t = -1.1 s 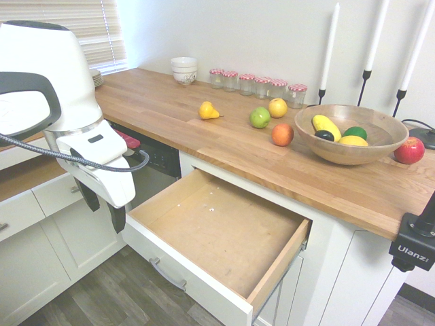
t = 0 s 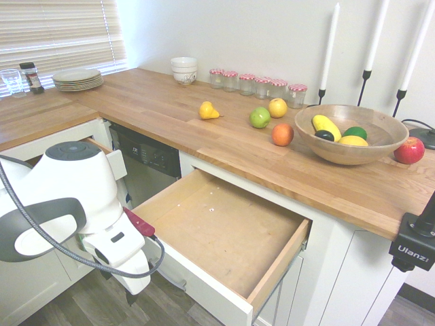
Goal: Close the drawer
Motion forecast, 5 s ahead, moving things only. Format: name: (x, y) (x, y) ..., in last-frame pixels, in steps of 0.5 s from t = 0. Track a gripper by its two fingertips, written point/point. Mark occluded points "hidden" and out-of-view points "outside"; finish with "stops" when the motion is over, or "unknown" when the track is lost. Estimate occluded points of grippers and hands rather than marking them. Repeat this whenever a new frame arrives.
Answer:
white wooden drawer with metal handle: (215, 243) (215, 243) (215, 243) (215, 243) (215, 243) (215, 243) (215, 243) (218, 240) (223, 234) (229, 229) (236, 222)
gripper: (133, 297)/(112, 276) (139, 325)/(117, 303) outside/(134, 309) (163, 316)/(140, 299) (161, 314)/(142, 299) (156, 308)/(147, 301) (156, 298)/(155, 297) (166, 287)/(166, 287) (177, 275)/(177, 275) (194, 260)/(194, 260) (208, 247)/(208, 247)

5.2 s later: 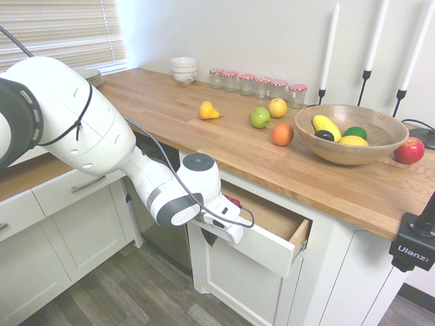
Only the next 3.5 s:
white wooden drawer with metal handle: (239, 218) (243, 215) (246, 211) stops
gripper: (212, 243)/(212, 243) (219, 234)/(219, 234) (225, 227)/(225, 227) (229, 225)/(229, 225) (230, 226)/(230, 226) (224, 232)/(224, 232) (206, 239)/(206, 239) (169, 252)/(169, 252)

